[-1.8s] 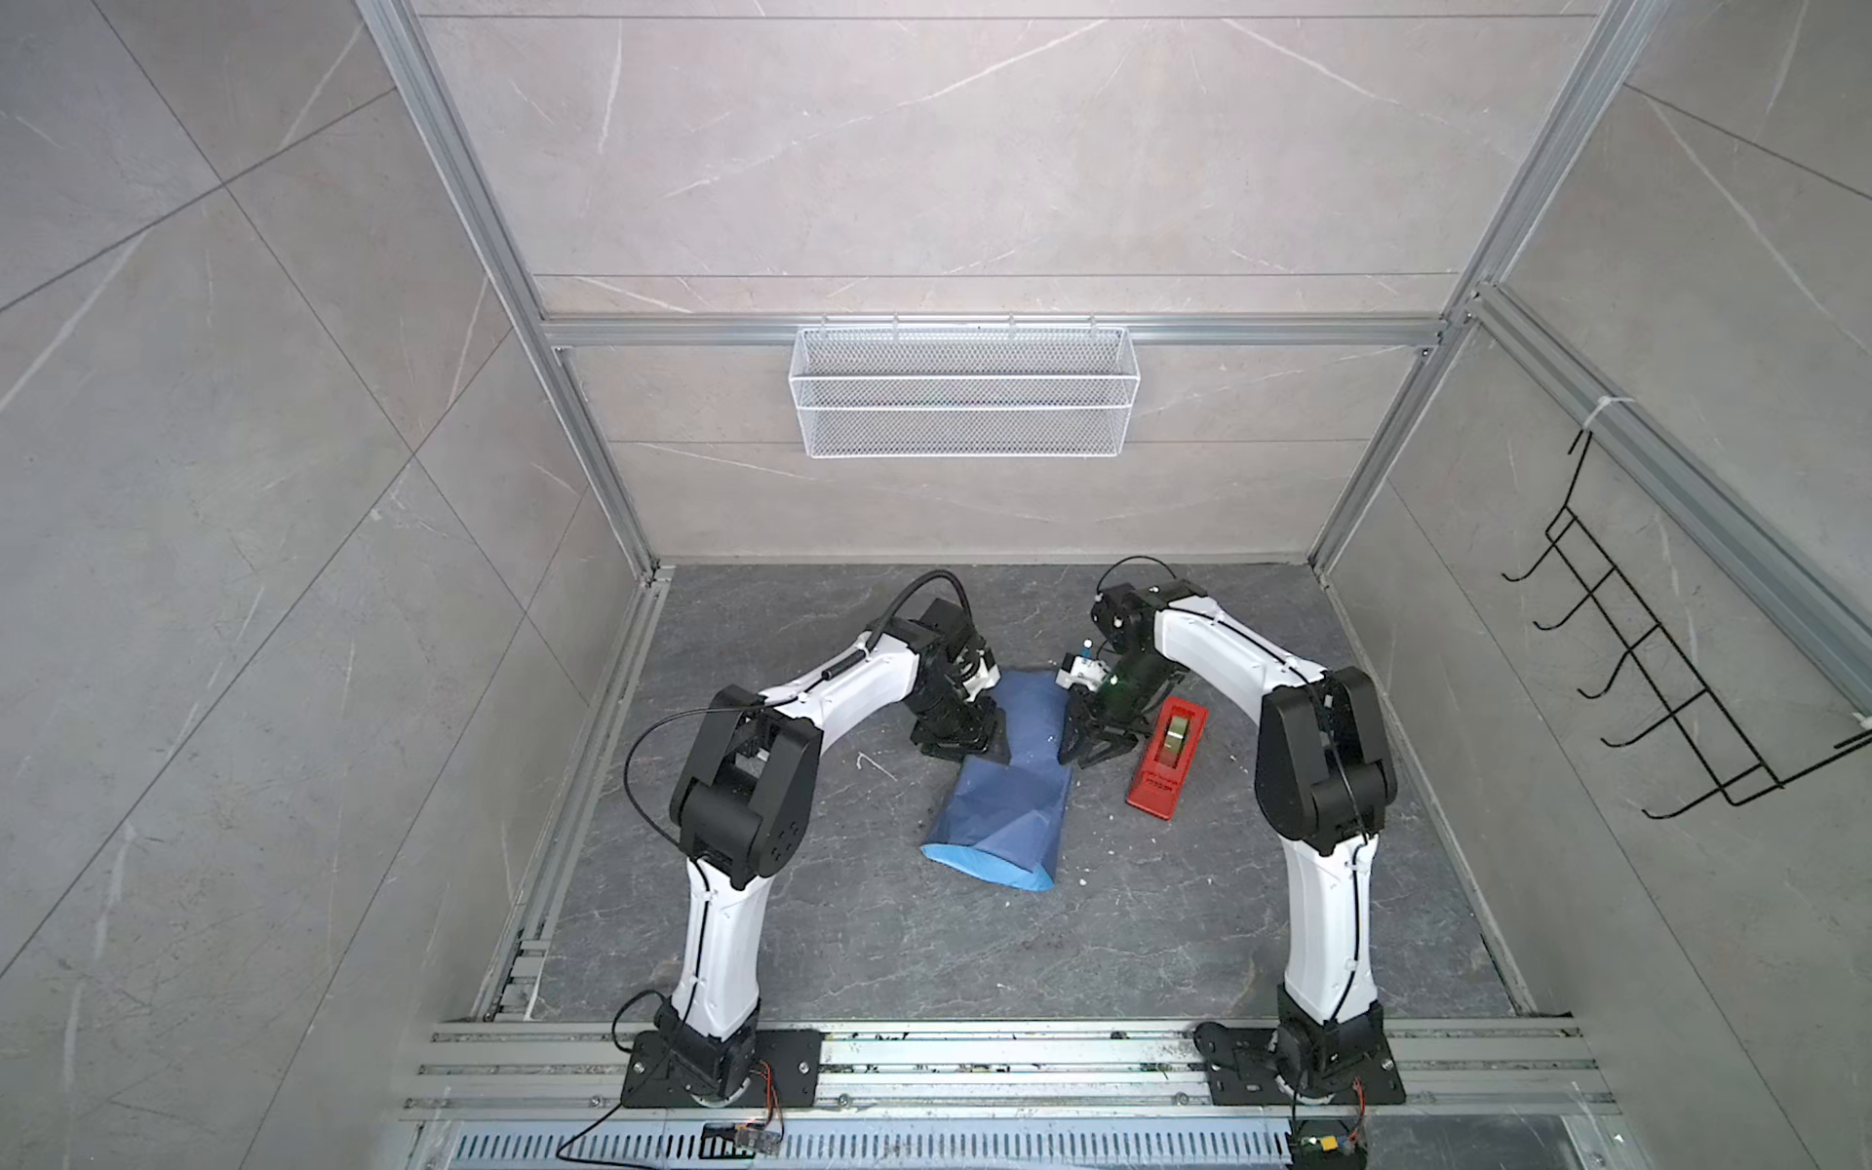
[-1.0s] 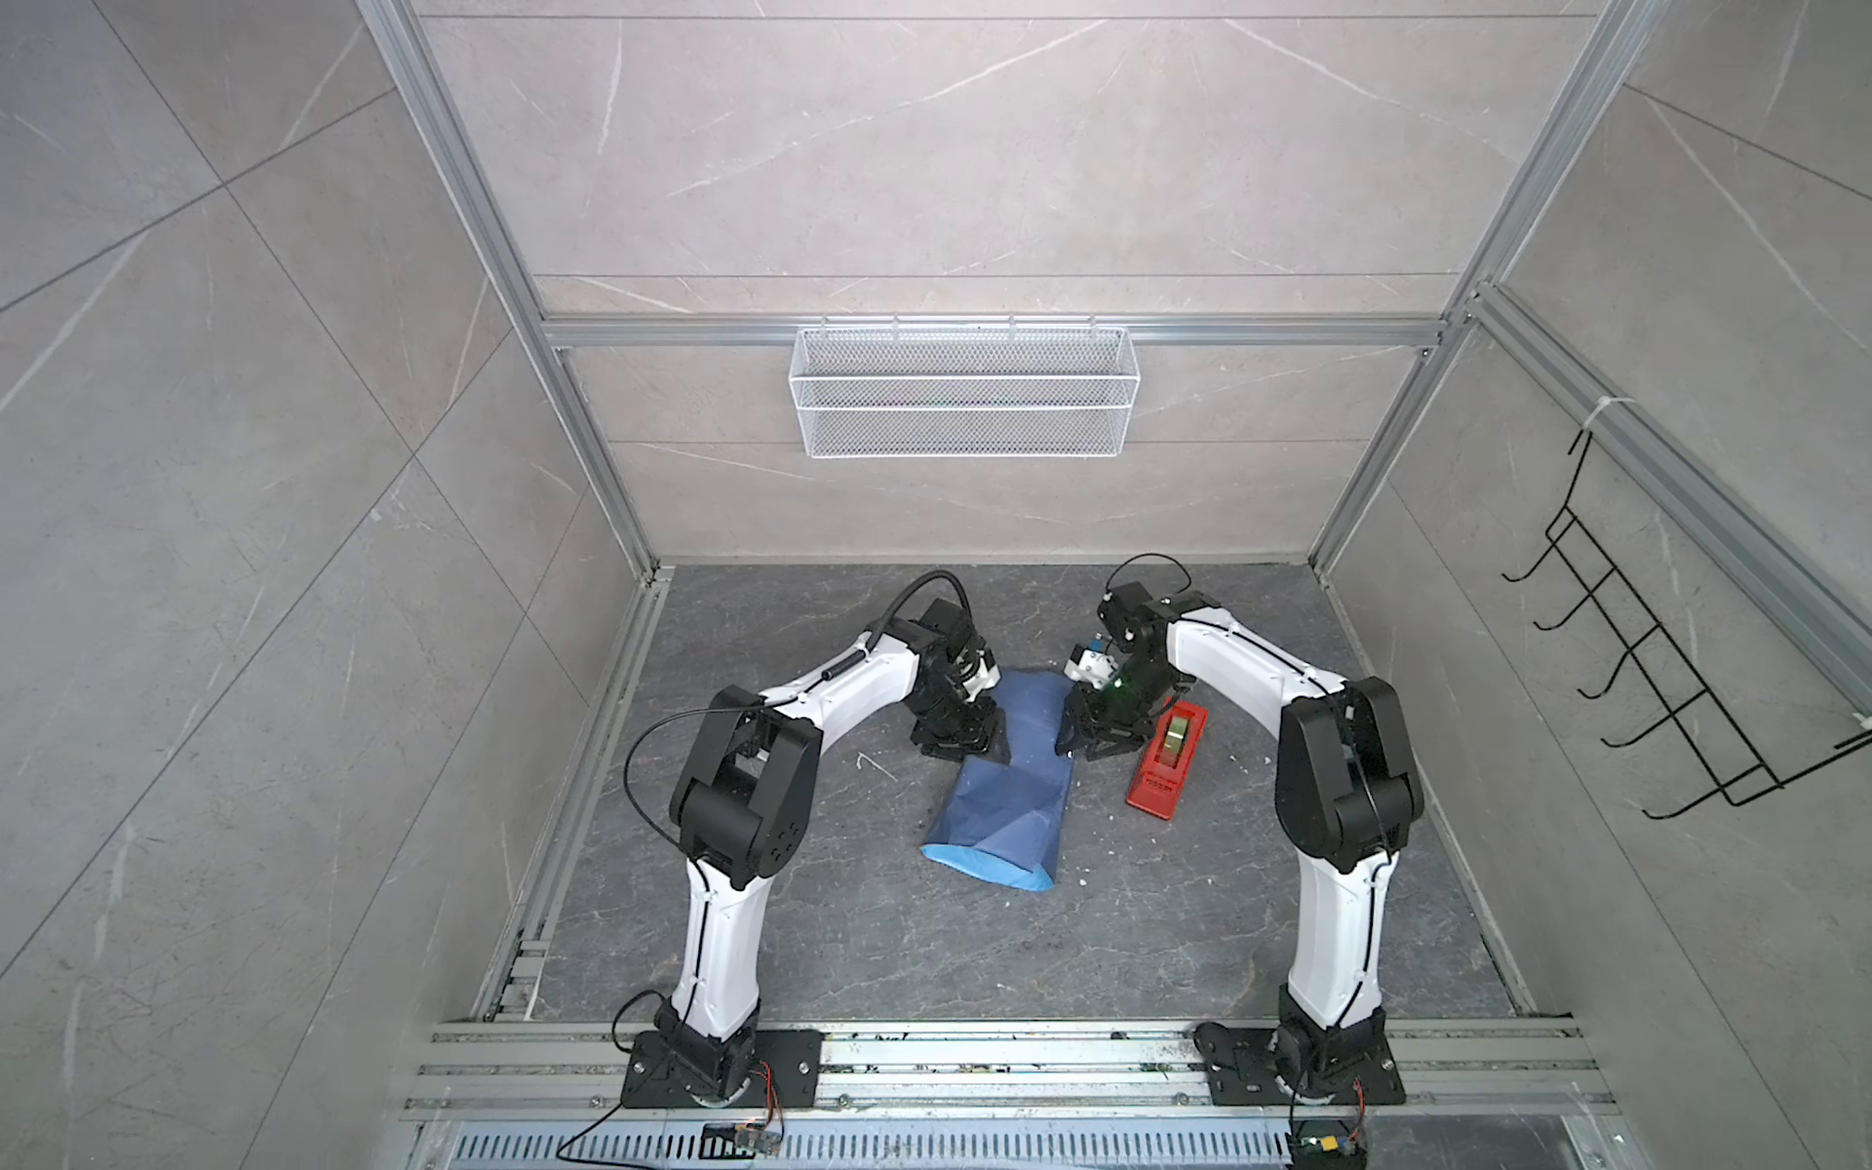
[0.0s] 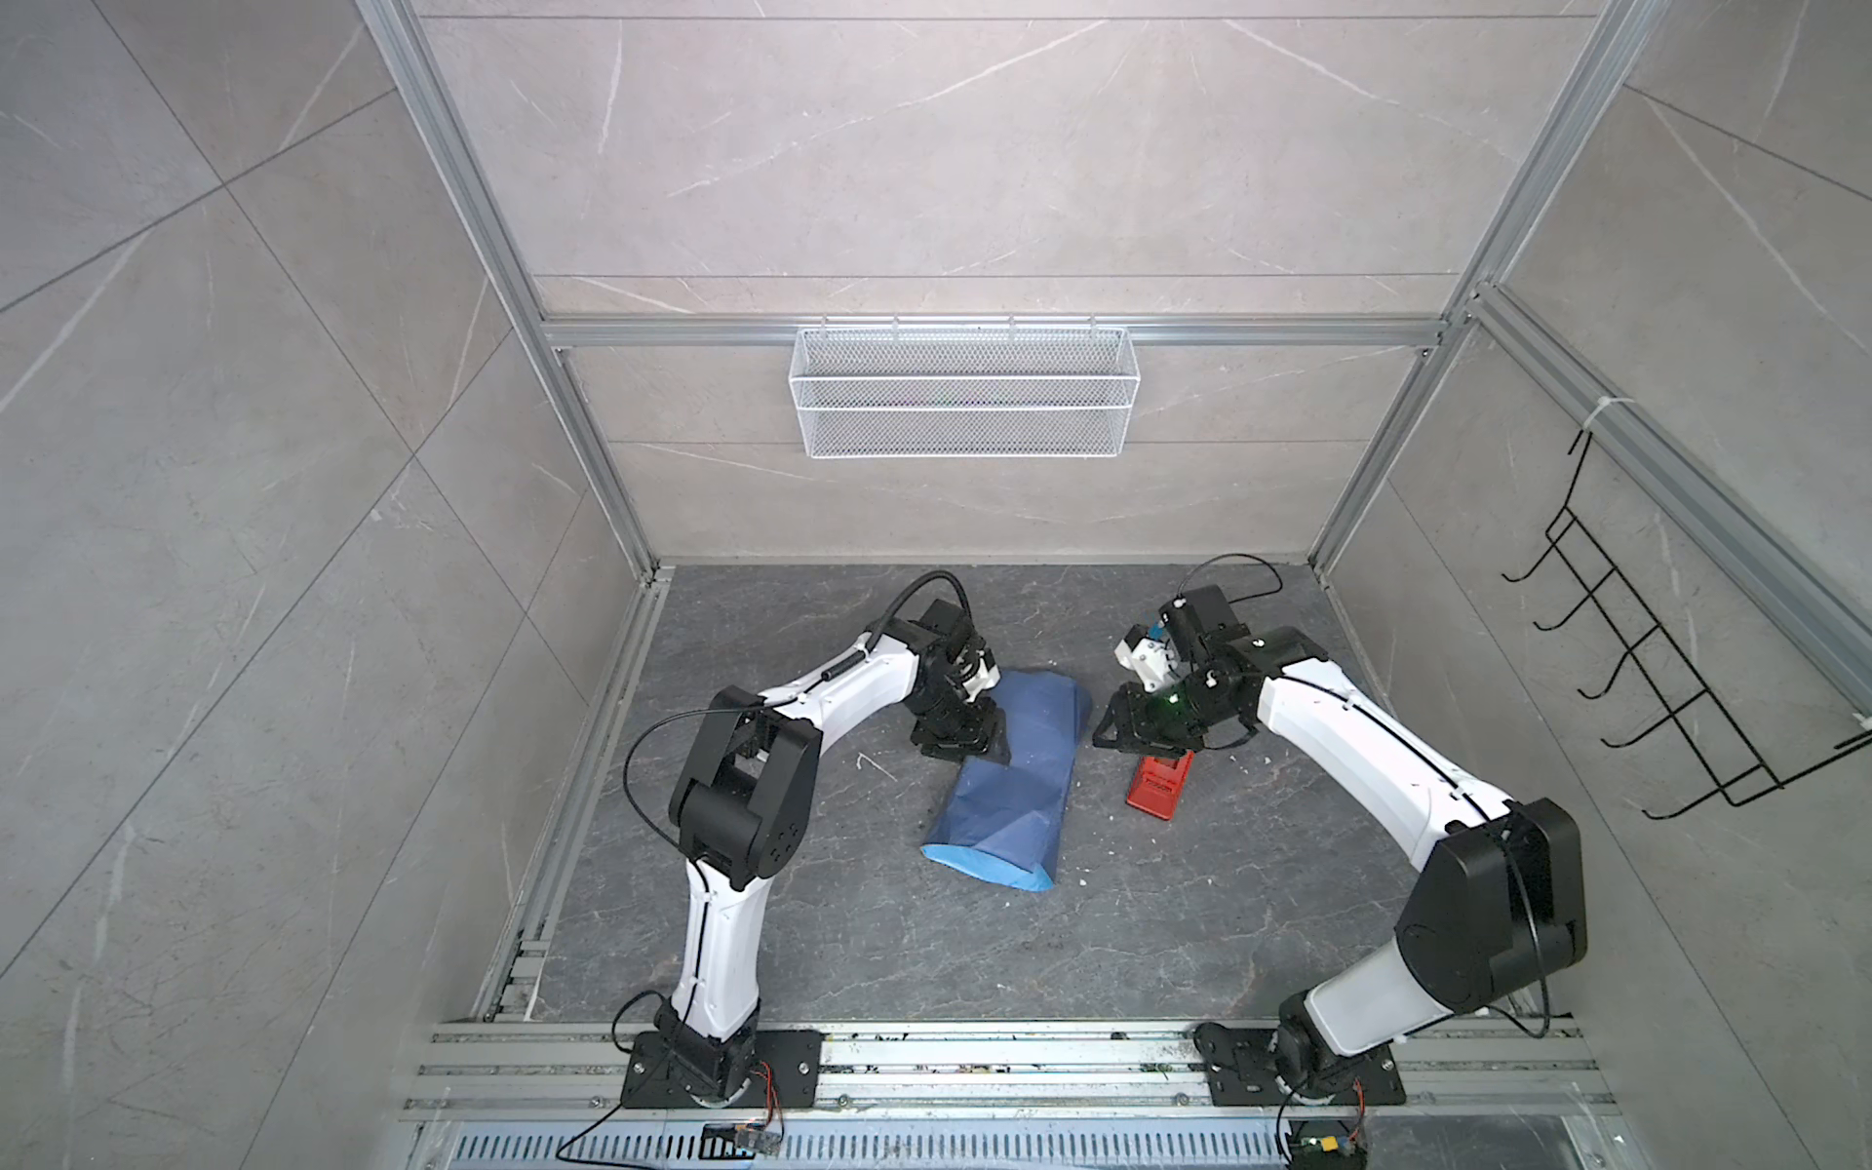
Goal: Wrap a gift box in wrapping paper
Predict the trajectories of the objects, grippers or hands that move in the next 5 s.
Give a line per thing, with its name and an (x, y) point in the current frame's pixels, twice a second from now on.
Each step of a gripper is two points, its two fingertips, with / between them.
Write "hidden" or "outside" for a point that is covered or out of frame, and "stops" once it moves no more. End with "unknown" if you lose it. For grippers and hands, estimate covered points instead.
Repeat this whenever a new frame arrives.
robot's left gripper: (971, 759)/(1007, 761) (971, 759)/(1007, 761) (971, 759)/(1008, 761) (971, 759)/(1008, 761) (971, 759)/(1008, 761) (971, 759)/(1008, 761) (972, 759)/(1008, 761) (972, 759)/(1008, 761) (973, 759)/(1009, 762) (973, 758)/(1011, 761) (962, 723)/(1013, 733)
robot's right gripper: (1096, 742)/(1119, 746) (1132, 758)/(1133, 759) (1101, 764)/(1102, 765) (1065, 741)/(1066, 742) (1052, 737)/(1053, 737) (1066, 738)/(1067, 739) (1073, 748)/(1074, 748) (1076, 754)/(1077, 755) (1085, 766)/(1087, 766) (1072, 771)/(1076, 772) (1059, 753)/(1089, 763)

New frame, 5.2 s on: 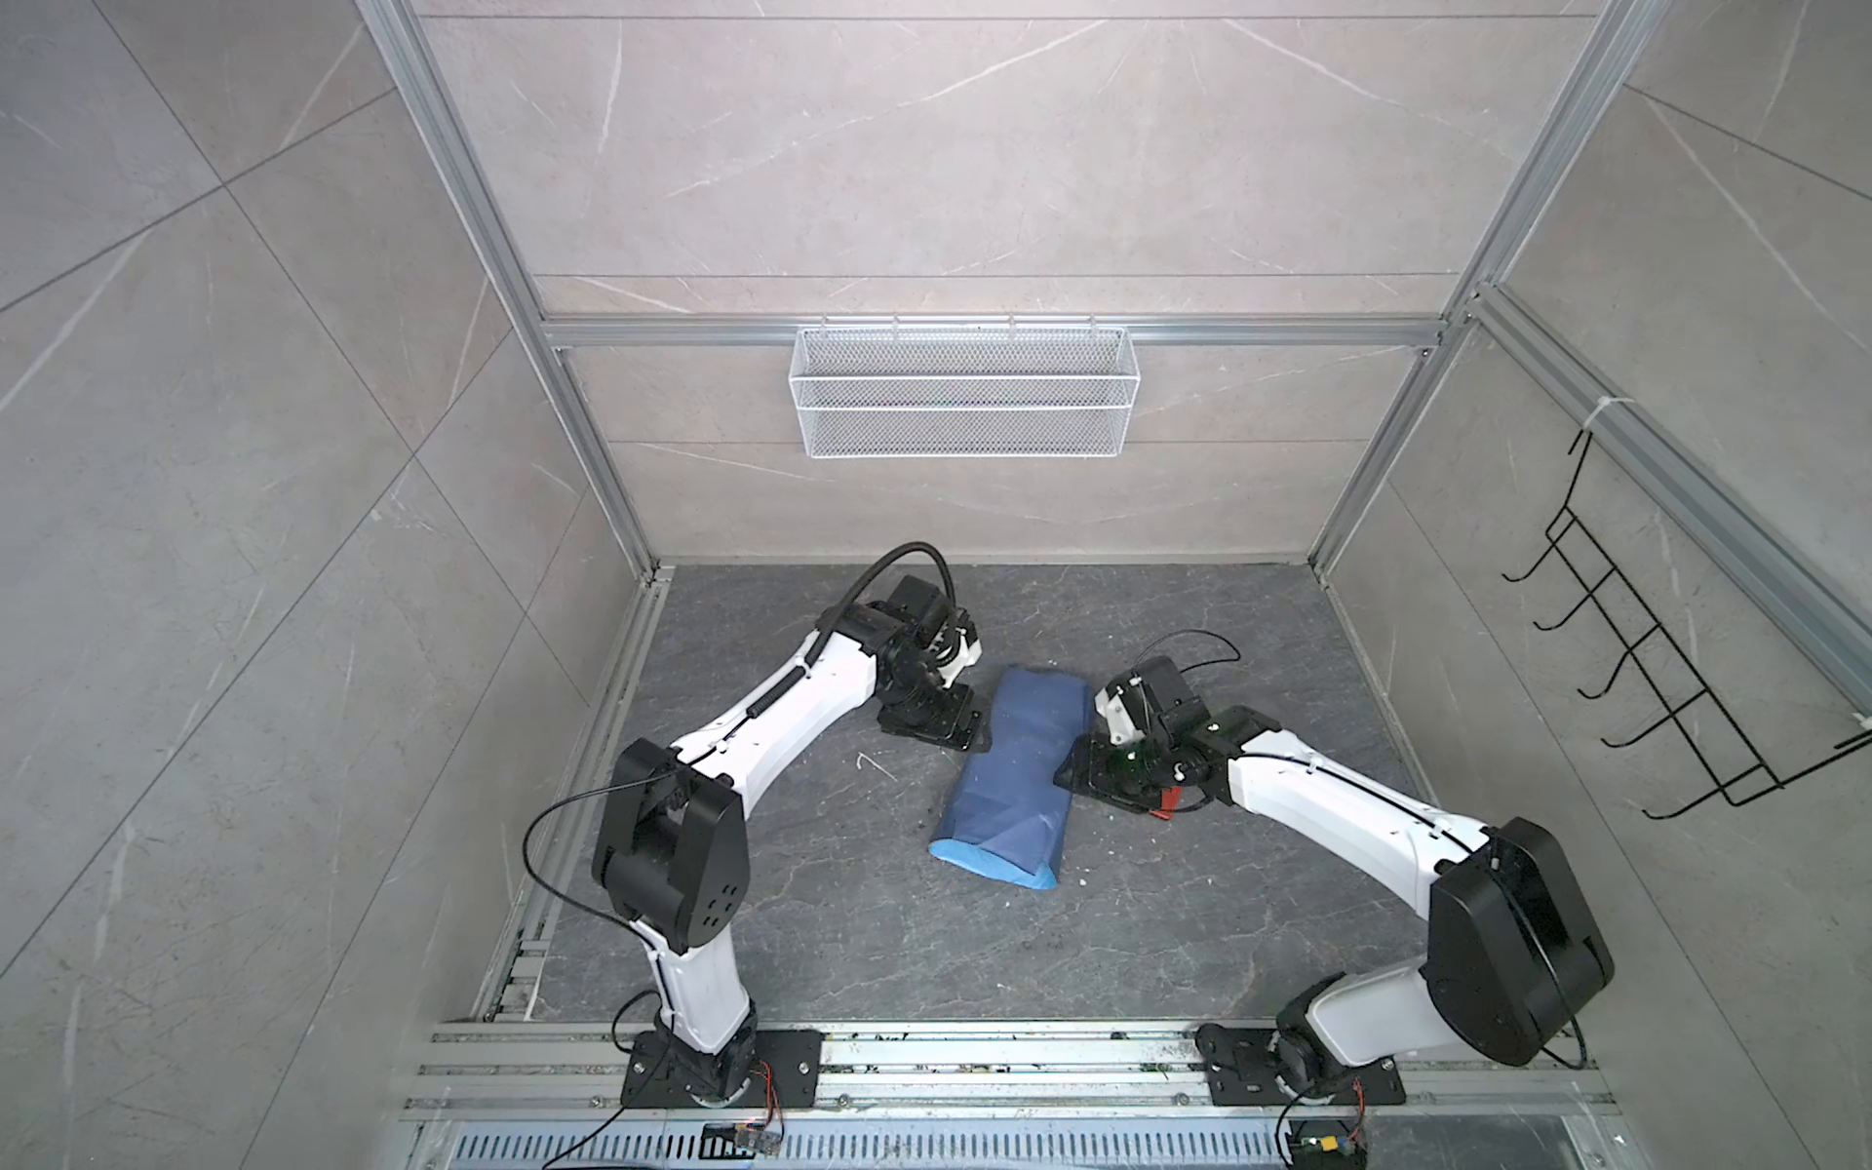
robot's left gripper: (933, 731)/(986, 744) (917, 772)/(963, 784) (927, 761)/(969, 771) (929, 746)/(974, 758) (924, 766)/(969, 785) (889, 740)/(933, 759) (867, 724)/(902, 741) (880, 733)/(907, 754) (876, 743)/(906, 764) (863, 763)/(890, 785) (903, 712)/(932, 740)
robot's right gripper: (1057, 780)/(1090, 791) (1041, 766)/(1059, 773) (1050, 740)/(1077, 749) (1012, 720)/(1023, 722) (1004, 718)/(1018, 721) (1006, 635)/(1025, 638) (1034, 713)/(1053, 717) (984, 692)/(989, 694) (985, 726)/(987, 727) stops

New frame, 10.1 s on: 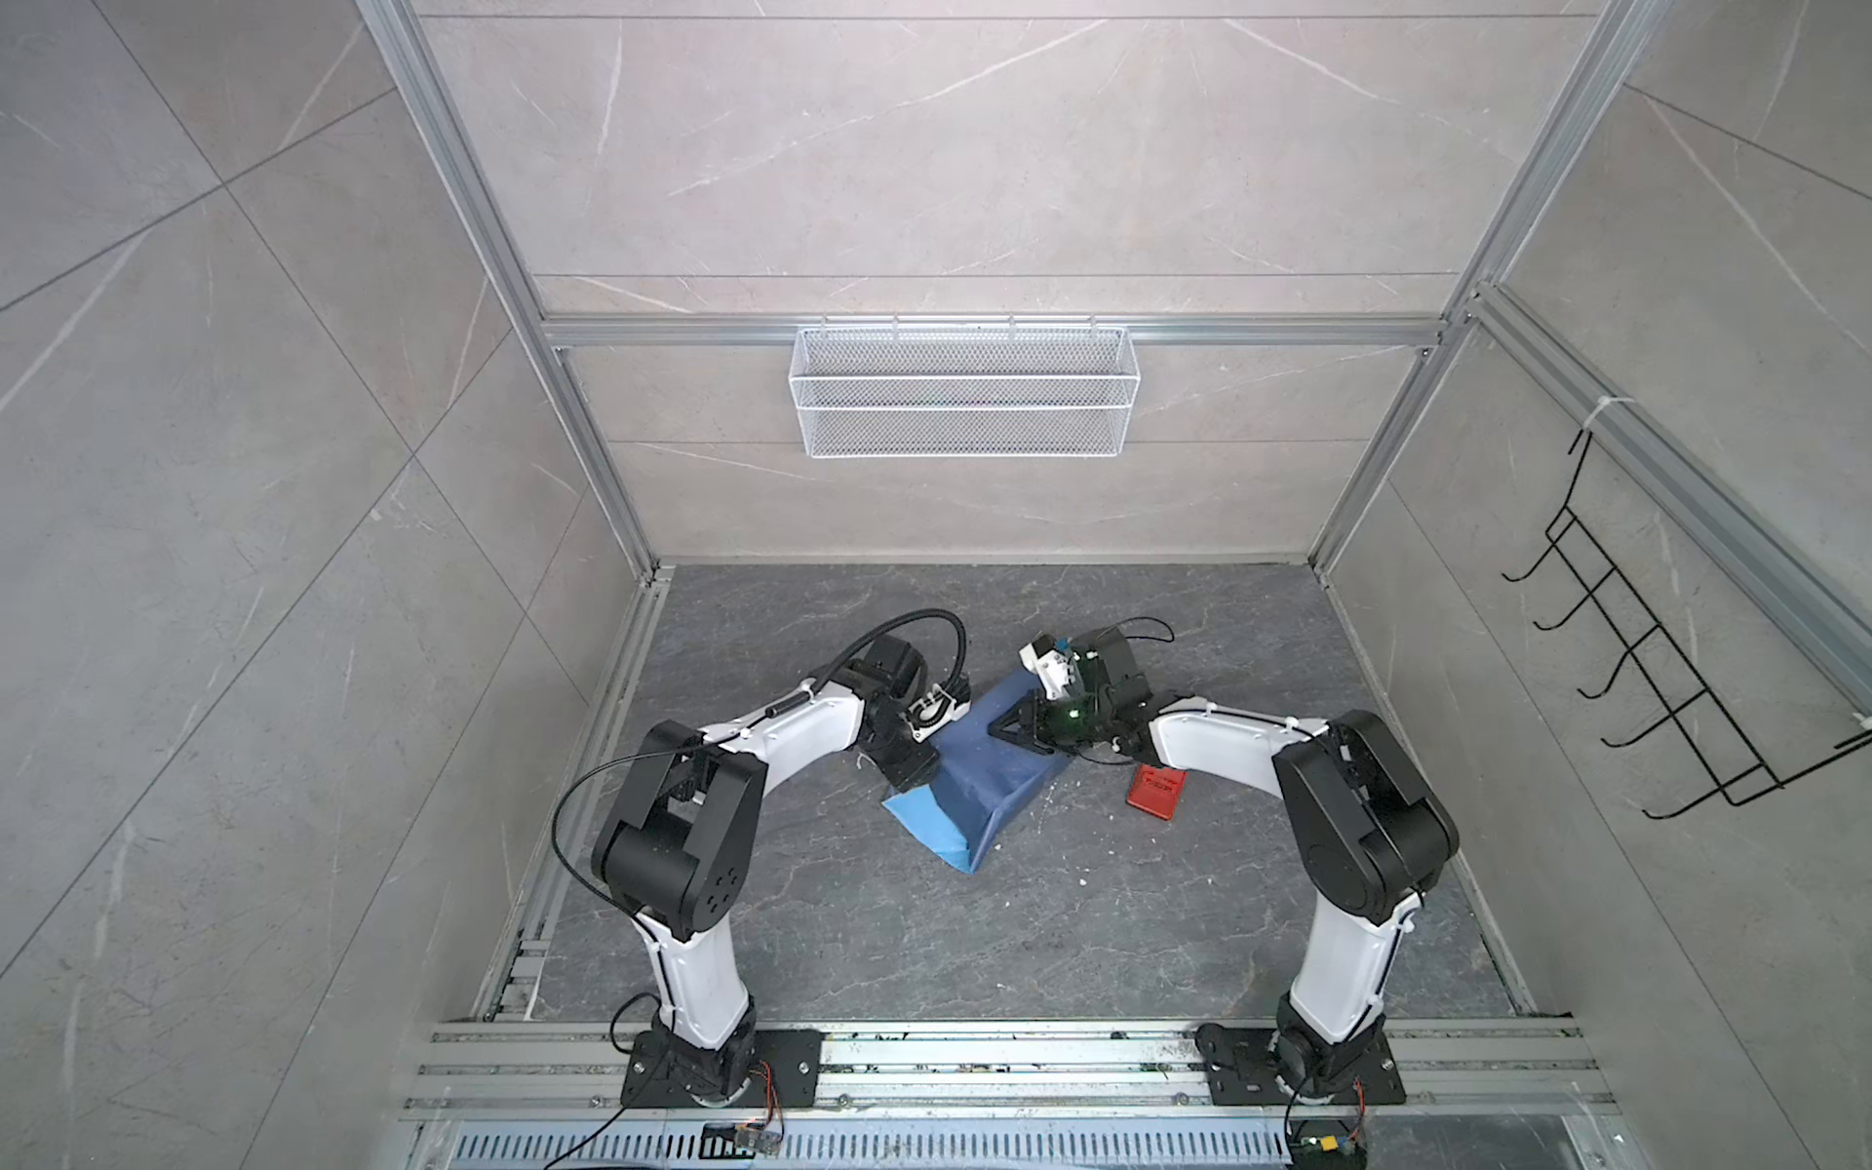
robot's left gripper: (911, 752)/(931, 775) (916, 771)/(923, 779) (925, 770)/(926, 771) (905, 750)/(923, 769) (908, 769)/(909, 770) (902, 773)/(905, 777) (893, 767)/(904, 781) (865, 707)/(869, 710) (904, 747)/(916, 752) (910, 764)/(922, 767) (923, 769)/(935, 769)

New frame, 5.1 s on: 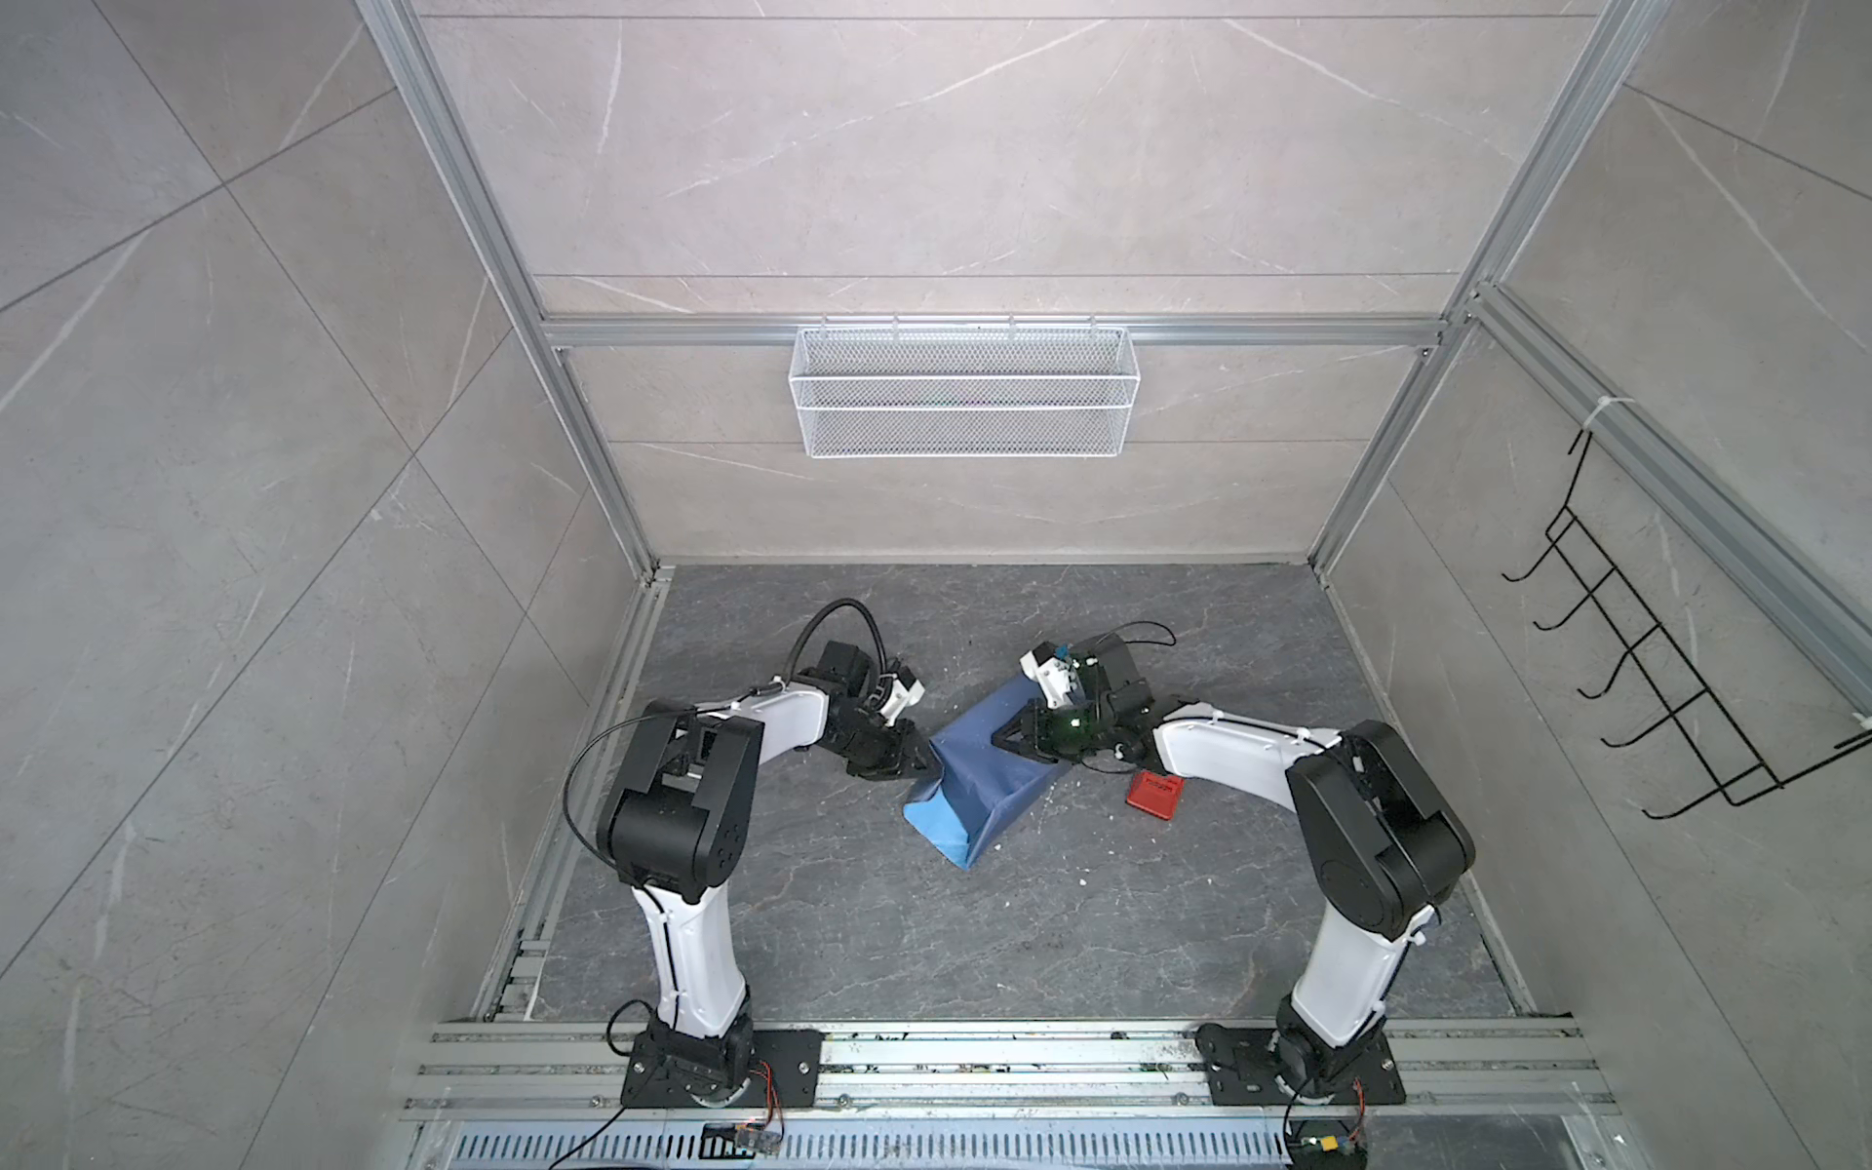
robot's left gripper: (926, 771)/(938, 770) (936, 783)/(937, 783) (948, 785)/(949, 784) (949, 787)/(950, 787) (942, 788)/(943, 788) (917, 809)/(918, 809) (904, 816)/(905, 815) (930, 791)/(930, 790) (926, 812)/(927, 811) (919, 829)/(919, 828) (886, 717)/(915, 719)

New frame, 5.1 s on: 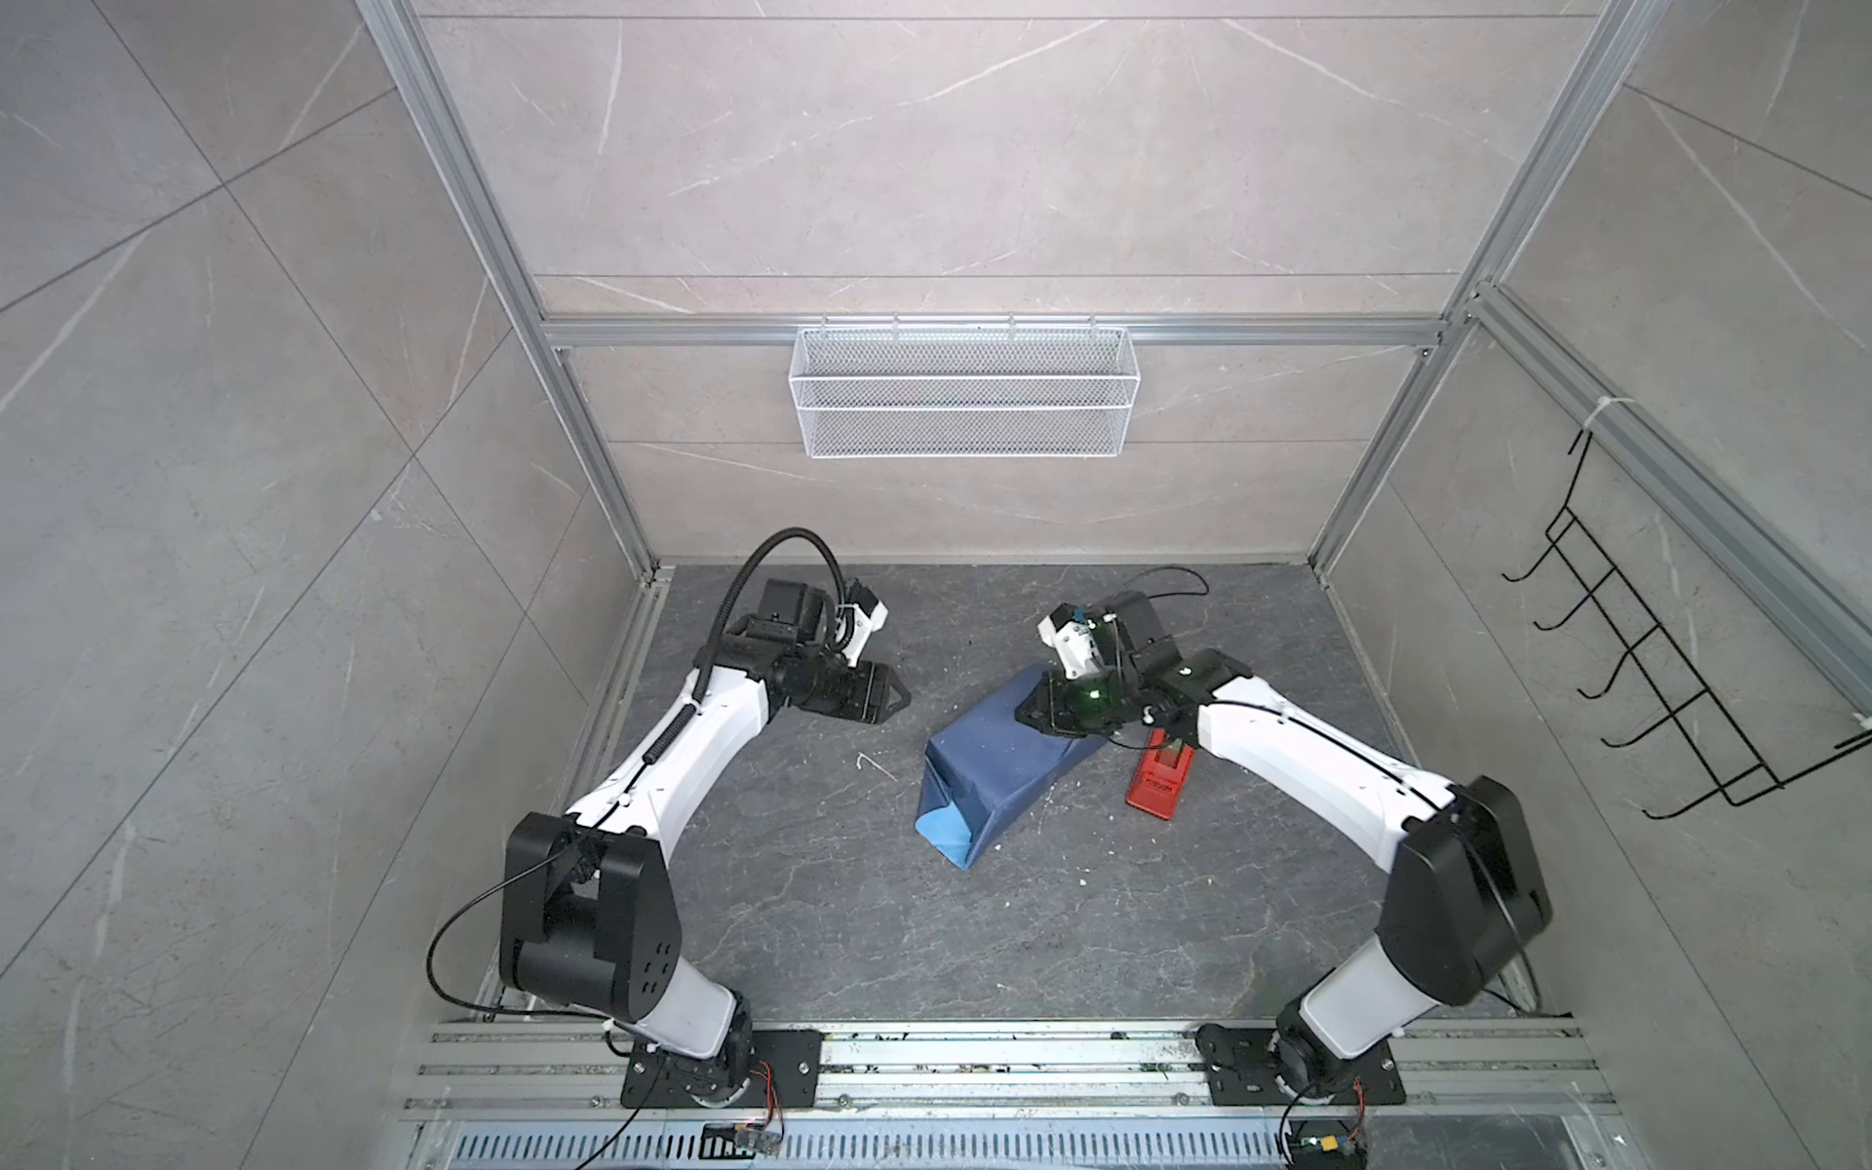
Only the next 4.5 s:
gift box in blue wrapping paper: (1006, 758) (1006, 758) (996, 753) (982, 745) stops
robot's left gripper: (876, 693)/(908, 697) (915, 685)/(958, 692) (937, 723)/(978, 724) (928, 768)/(970, 764) (913, 693)/(949, 749) (973, 728)/(972, 801) (975, 732)/(967, 801) (977, 728)/(970, 789) stops
robot's right gripper: (1017, 716)/(1023, 717) (1077, 794)/(1078, 795) (1049, 766)/(1050, 767) (1025, 724)/(1026, 724) (1062, 743)/(1064, 743) (1065, 787)/(1066, 787) (1052, 791)/(1053, 792) (1042, 793)/(1043, 794) (1024, 791)/(1025, 791) (1008, 793)/(1009, 793)

